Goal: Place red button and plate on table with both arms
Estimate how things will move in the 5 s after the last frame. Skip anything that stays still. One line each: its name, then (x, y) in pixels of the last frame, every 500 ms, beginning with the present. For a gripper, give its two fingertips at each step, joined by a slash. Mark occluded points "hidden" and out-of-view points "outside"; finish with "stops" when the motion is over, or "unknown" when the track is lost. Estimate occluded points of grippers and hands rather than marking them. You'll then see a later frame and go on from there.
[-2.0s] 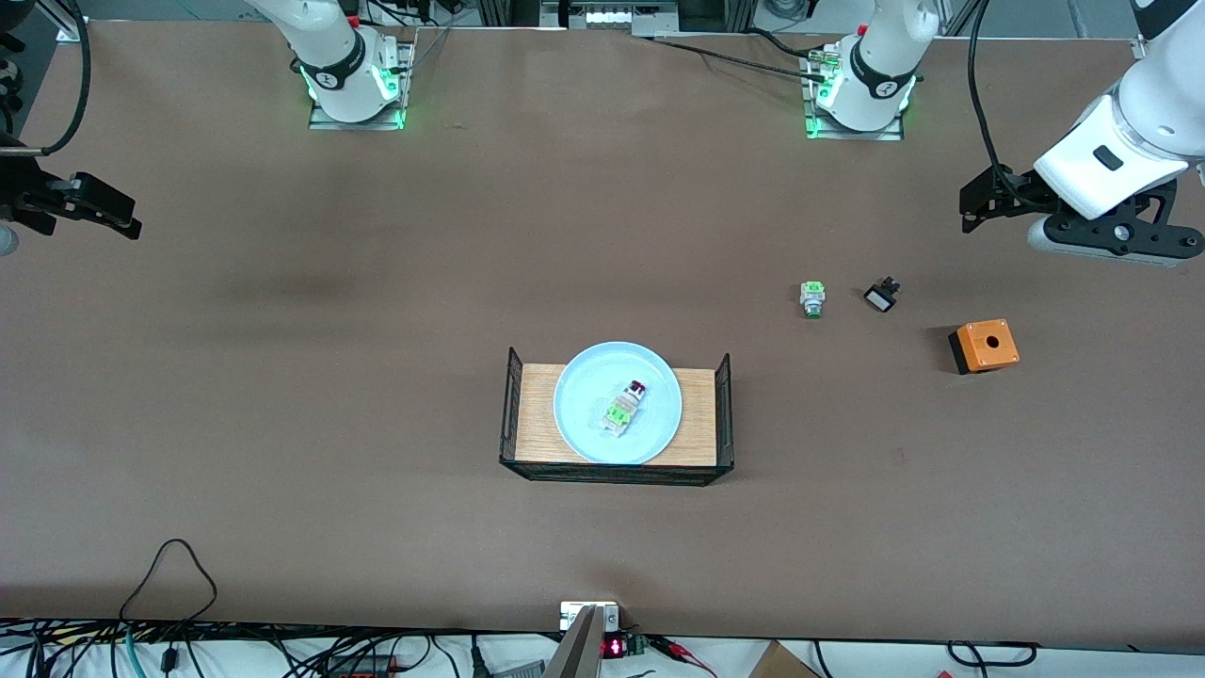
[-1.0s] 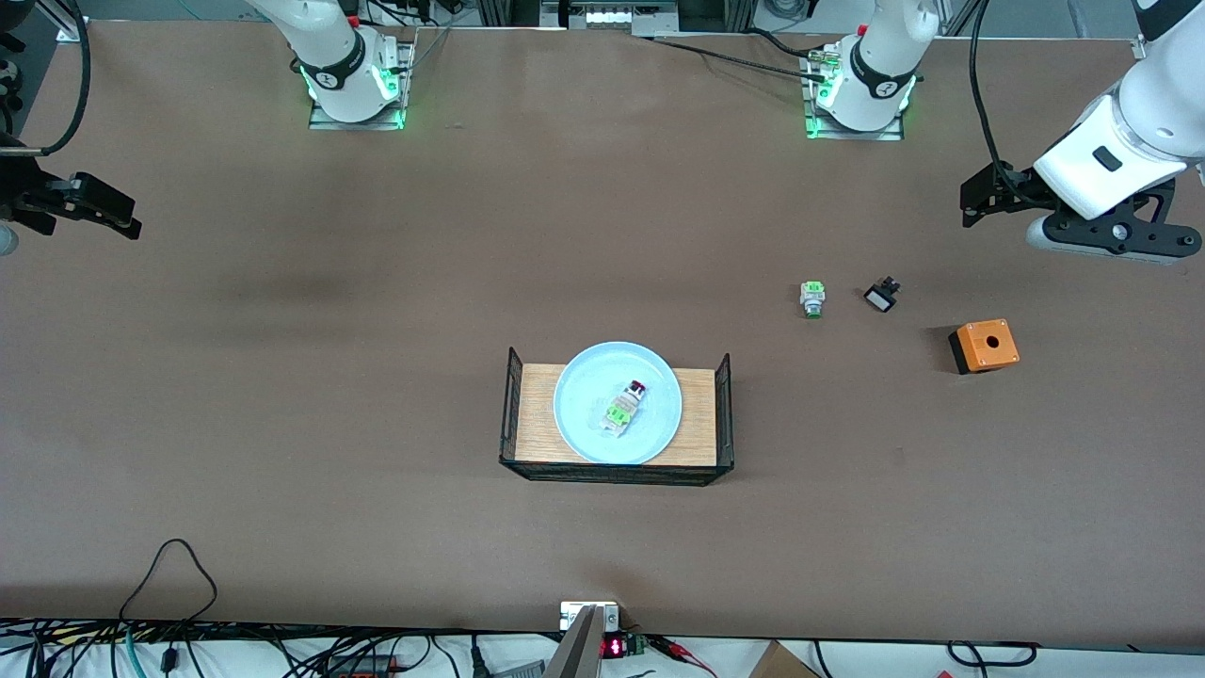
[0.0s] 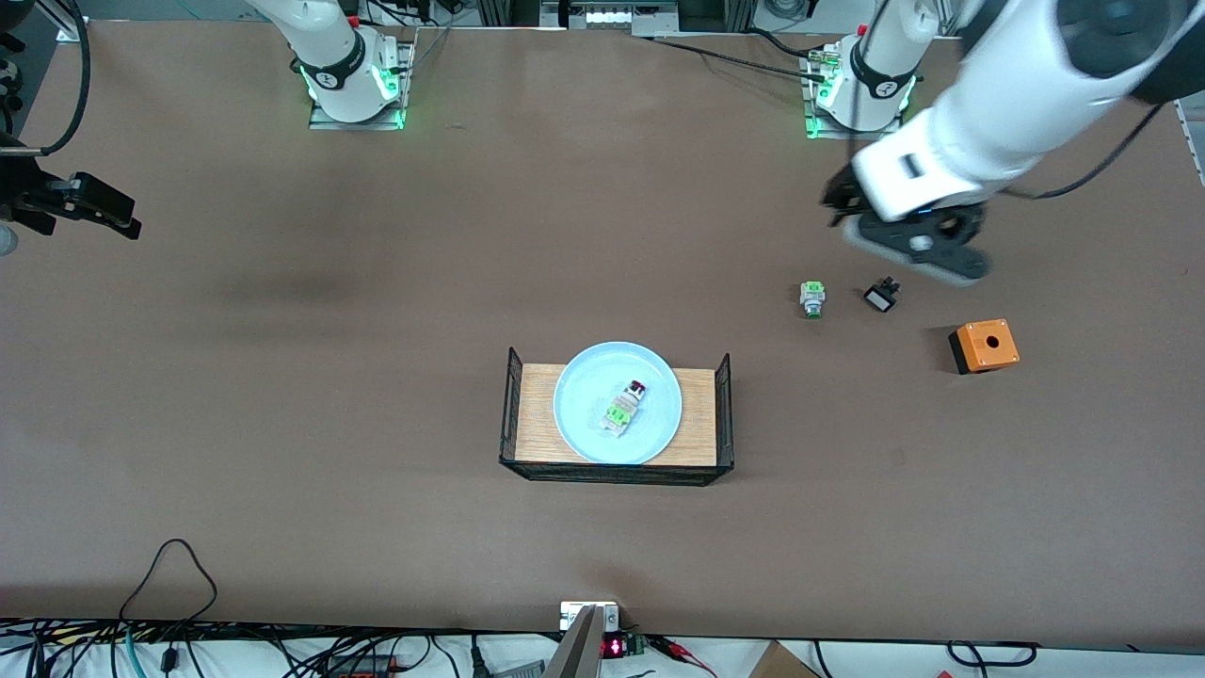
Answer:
red button with white-green body: (623, 407) (623, 407) (623, 407) (623, 407) (623, 407) (616, 405) (618, 403) (663, 386) hidden hidden (894, 411)
robot's left gripper: (834, 222)/(905, 248) (690, 280)/(749, 317) (631, 350)/(684, 388) (593, 354)/(640, 393) (592, 376)/(637, 414) (602, 391)/(627, 412) (608, 395)/(628, 412) (710, 347)/(737, 362) (825, 353)/(851, 365) (872, 385)/(893, 398) (891, 398)/(908, 414)
robot's right gripper: (55, 228)/(134, 232) (55, 228)/(134, 232) (55, 228)/(133, 232) (52, 227)/(131, 232) (52, 227)/(130, 232) (52, 227)/(130, 232) (52, 227)/(130, 232) (54, 228)/(132, 232) (57, 229)/(135, 234) (114, 230)/(191, 228) (281, 232)/(352, 234)

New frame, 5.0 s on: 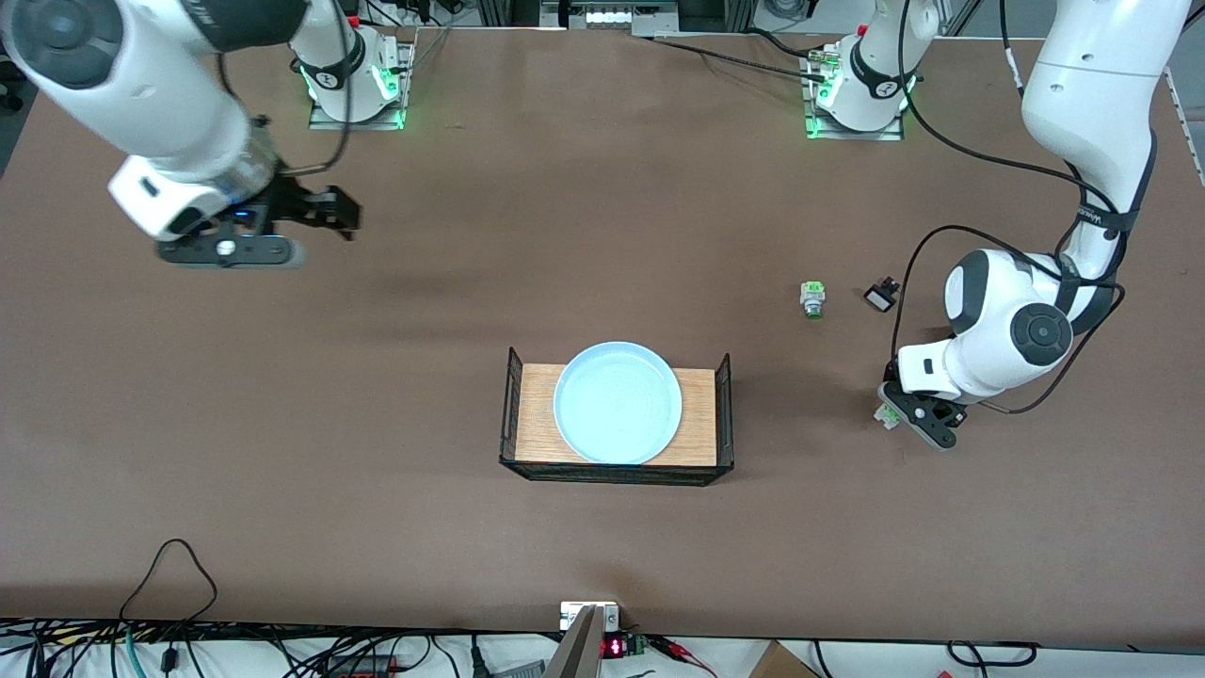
robot's left gripper: (890, 397)/(908, 413) (892, 402)/(912, 423) (883, 392)/(919, 433) (913, 356)/(962, 393) (963, 307)/(1031, 329) (995, 252)/(1072, 256) (1008, 221)/(1084, 229) (1008, 217)/(1084, 223) (1002, 216)/(1078, 223) stops
robot's right gripper: (274, 232)/(345, 234) (400, 231)/(460, 249) (505, 252)/(552, 283) (543, 299)/(584, 330) (553, 327)/(589, 360) (555, 335)/(590, 368) (555, 352)/(586, 383) (566, 361)/(589, 385) (582, 374)/(583, 376) (587, 372)/(589, 373) (577, 353)/(578, 355)

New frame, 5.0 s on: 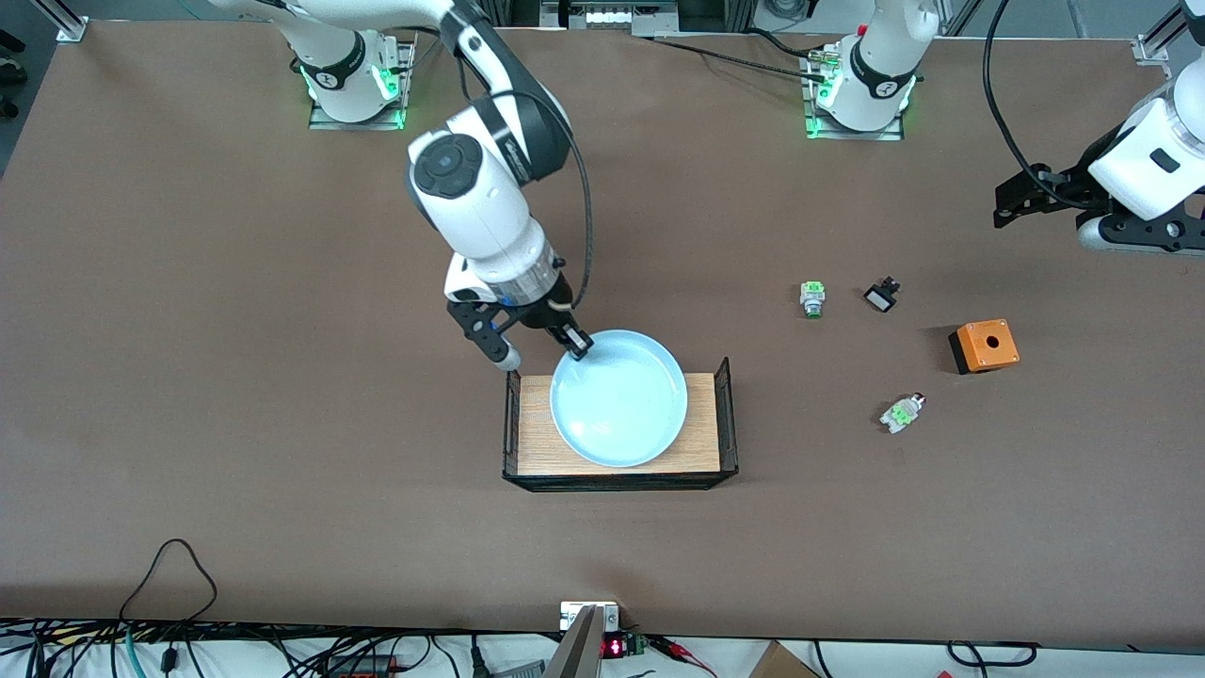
light blue plate: (618, 397) (570, 378) (453, 348) (374, 324) (324, 294) (321, 295) (320, 293) (326, 292) (328, 284) stops
robot's right gripper: (578, 355)/(580, 356) (523, 332)/(524, 334) (397, 314)/(398, 315) (314, 303)/(316, 304) (262, 287)/(264, 287) (259, 295)/(261, 295) (262, 295)/(264, 295) (271, 295)/(273, 295) (274, 290)/(276, 289) (272, 284)/(279, 283) (248, 285)/(289, 277)

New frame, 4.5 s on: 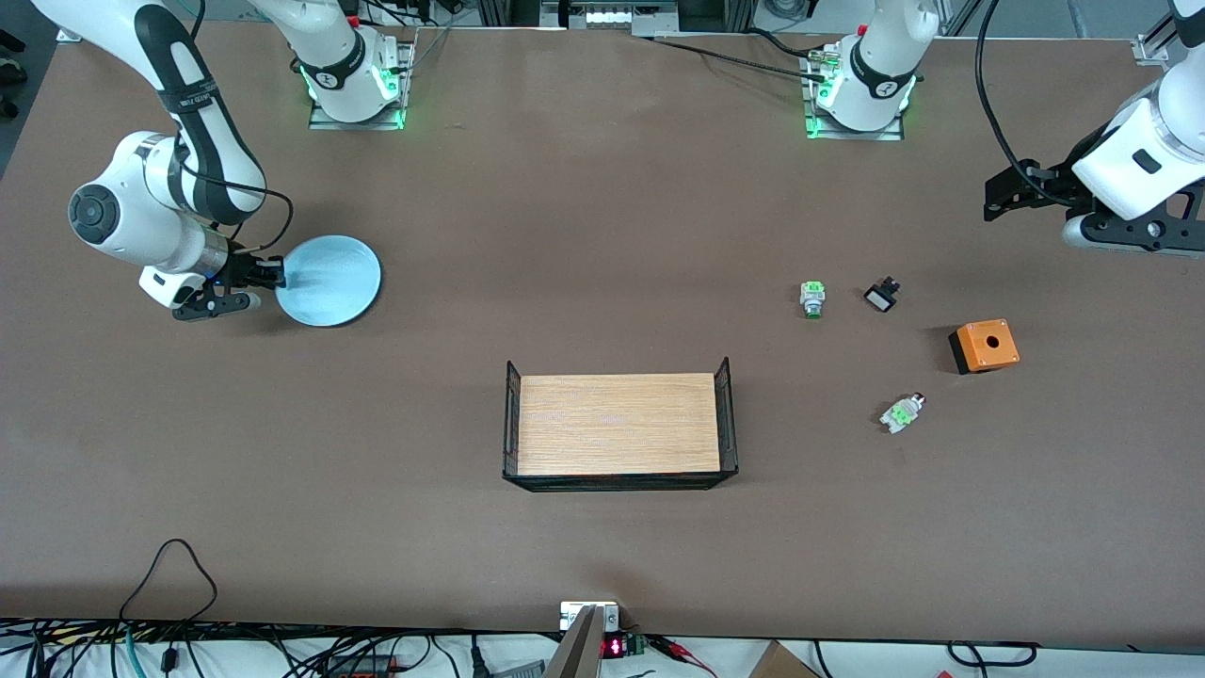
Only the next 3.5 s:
robot's left gripper: (989, 214)/(1065, 221) (990, 230)/(1067, 238) stops
robot's right gripper: (272, 284)/(279, 283) (250, 285)/(290, 277) (210, 290)/(260, 282) (194, 279)/(252, 277) (96, 242)/(170, 243) (39, 226)/(115, 232) (48, 203)/(123, 209) (45, 201)/(121, 205)

